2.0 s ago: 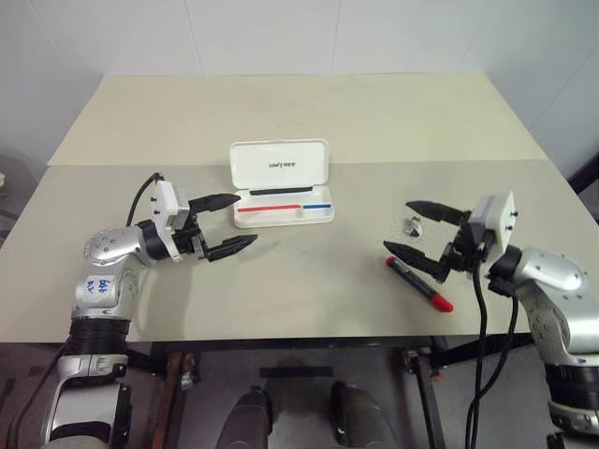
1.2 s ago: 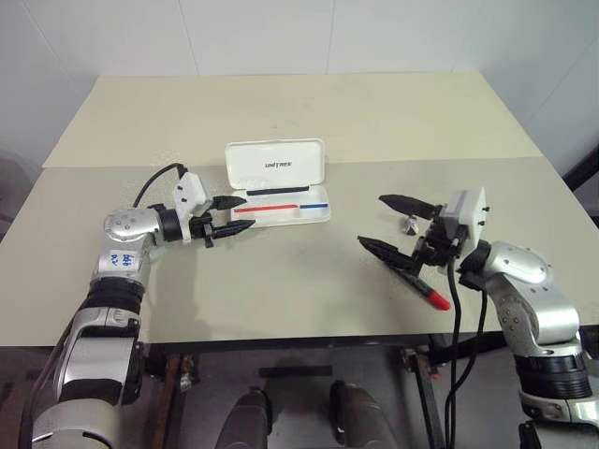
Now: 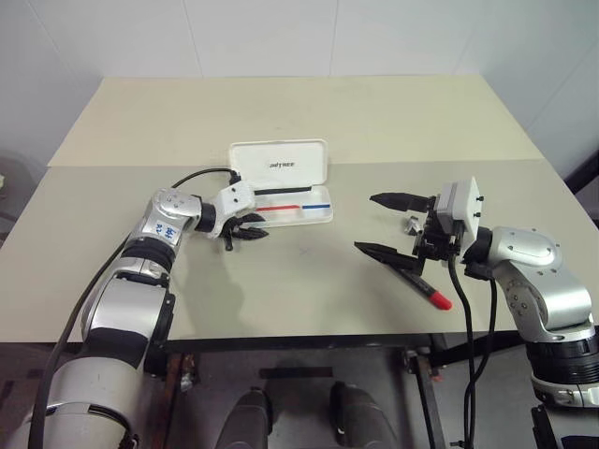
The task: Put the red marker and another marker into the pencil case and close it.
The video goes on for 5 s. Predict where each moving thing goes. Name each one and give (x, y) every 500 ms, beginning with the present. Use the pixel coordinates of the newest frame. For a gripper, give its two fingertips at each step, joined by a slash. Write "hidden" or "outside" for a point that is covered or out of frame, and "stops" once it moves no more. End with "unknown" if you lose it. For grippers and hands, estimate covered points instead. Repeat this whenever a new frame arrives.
white pencil case: (280, 183) (278, 184) (296, 218) (298, 226) (300, 232) stops
black marker with red cap: (418, 283) (418, 283) (418, 283) (418, 283) (418, 283) (420, 279) (427, 268) (396, 249) (332, 232) (292, 249) (292, 250)
left gripper: (265, 220)/(269, 233) (265, 225)/(267, 231) (272, 258)/(274, 266) (283, 263)/(283, 283) (293, 265)/(291, 298) (287, 251)/(288, 288) (249, 242)/(252, 279) (226, 235)/(232, 272) (218, 237)/(224, 273) stops
right gripper: (370, 197)/(354, 243) (370, 193)/(354, 239) (364, 202)/(349, 247) (359, 205)/(344, 249) (356, 205)/(339, 249) (399, 244)/(378, 275) (424, 259)/(408, 278) (393, 242)/(386, 254) (328, 224)/(325, 238) (287, 241)/(288, 255) (286, 234)/(287, 262)

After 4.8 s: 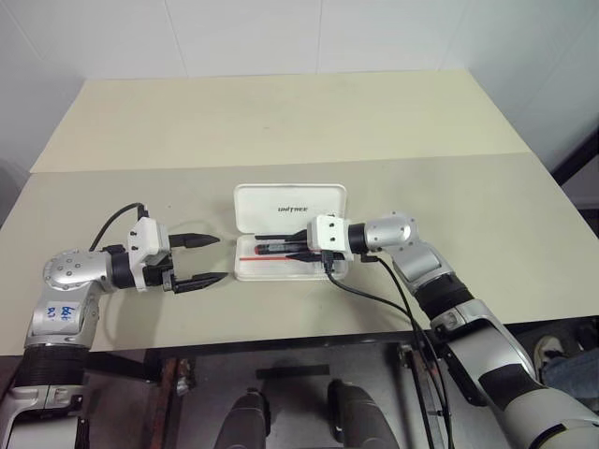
green highlighter: hidden hidden (123, 268) (123, 268) (123, 268) (126, 269) (159, 267) (213, 258) (259, 251) (270, 261) (279, 262)
left gripper: (221, 239)/(228, 274) (210, 237)/(220, 270) (150, 250)/(167, 280) (104, 257)/(125, 283) (110, 257)/(129, 279) (122, 262)/(137, 277) (157, 261)/(168, 273) (212, 251)/(220, 265) (256, 243)/(263, 259) (268, 253)/(274, 269) (276, 252)/(283, 270)
right gripper: (284, 239)/(285, 256) (290, 227)/(290, 270) (324, 221)/(319, 271) (346, 219)/(338, 267) (351, 222)/(343, 271) (353, 217)/(343, 267) (345, 211)/(334, 261) (336, 207)/(324, 258) (340, 202)/(323, 250) (352, 207)/(329, 251) (379, 229)/(358, 272)

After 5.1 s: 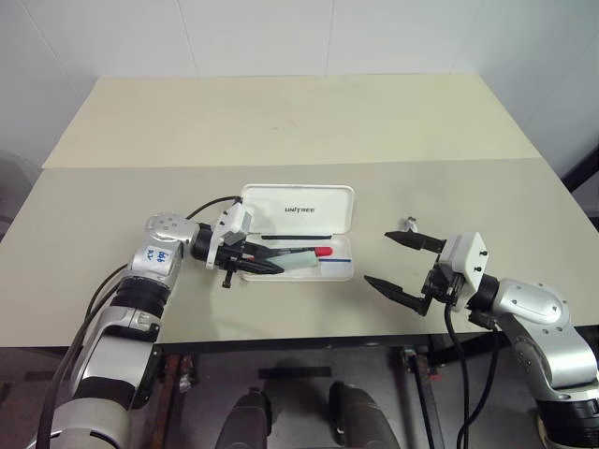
small gray and white eraser: (409, 225) (409, 225) (409, 225) (409, 225) (409, 225) (404, 223) (387, 215) (357, 236) (338, 257) (334, 265) (333, 268)
left gripper: (278, 253)/(285, 270) (289, 250)/(285, 283) (293, 238)/(289, 279) (275, 214)/(276, 259) (256, 197)/(262, 243) (257, 195)/(264, 243) (259, 195)/(266, 244) (261, 203)/(265, 251) (263, 210)/(264, 258) (264, 211)/(264, 259) (259, 219)/(260, 253)
right gripper: (385, 234)/(364, 277) (385, 229)/(363, 272) (385, 224)/(361, 266) (413, 209)/(379, 232) (420, 214)/(387, 219) (409, 222)/(394, 227) (392, 214)/(383, 221) (361, 232)/(356, 242) (341, 251)/(338, 263) (336, 243)/(334, 272) (354, 232)/(350, 274)

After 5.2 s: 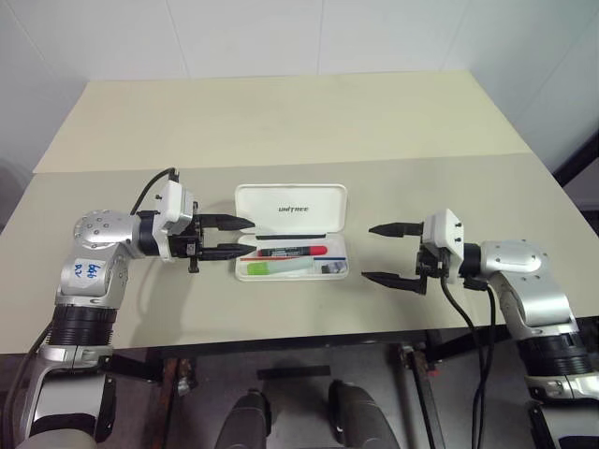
white pencil case: (293, 232) (293, 232) (293, 232) (293, 232) (293, 232) (293, 232) (293, 232) (293, 232) (293, 232) (294, 239) (297, 250)
left gripper: (256, 225)/(257, 249) (257, 241)/(257, 245) (272, 259)/(271, 263) (277, 265)/(275, 269) (276, 258)/(275, 262) (275, 264)/(274, 268) (267, 270)/(266, 273) (230, 232)/(231, 236) (216, 204)/(219, 208) (245, 199)/(247, 203) (262, 218)/(262, 222)
right gripper: (368, 230)/(361, 273) (370, 224)/(359, 267) (367, 219)/(355, 263) (367, 217)/(354, 261) (367, 216)/(353, 260) (365, 213)/(351, 257) (362, 210)/(347, 255) (362, 213)/(349, 258) (363, 212)/(351, 256) (361, 210)/(348, 255) (359, 213)/(344, 259)

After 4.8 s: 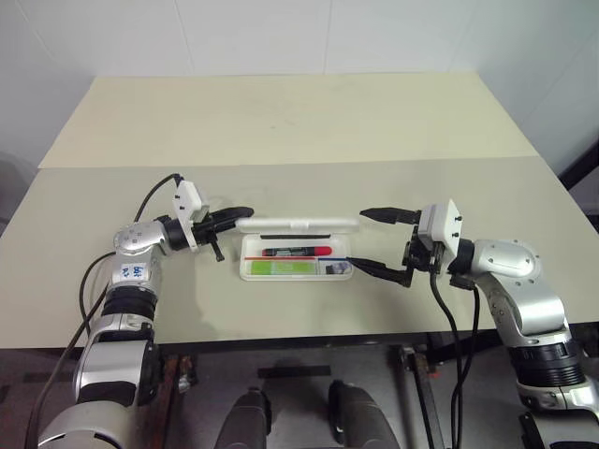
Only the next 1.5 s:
left gripper: (253, 210)/(254, 213) (275, 231)/(275, 235) (293, 247)/(292, 251) (299, 250)/(298, 254)

